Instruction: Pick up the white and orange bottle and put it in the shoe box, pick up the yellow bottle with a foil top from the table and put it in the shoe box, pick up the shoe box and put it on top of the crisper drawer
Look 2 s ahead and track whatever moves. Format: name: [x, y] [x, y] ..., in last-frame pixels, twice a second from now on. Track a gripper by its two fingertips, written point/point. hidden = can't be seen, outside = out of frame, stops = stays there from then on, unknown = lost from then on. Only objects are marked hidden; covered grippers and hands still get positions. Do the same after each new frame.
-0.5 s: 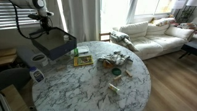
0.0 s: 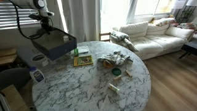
gripper: [50, 34]/[48, 34] [53, 32]/[48, 30] [55, 25]/[48, 23] [56, 20]/[47, 17] [58, 18]/[48, 15]

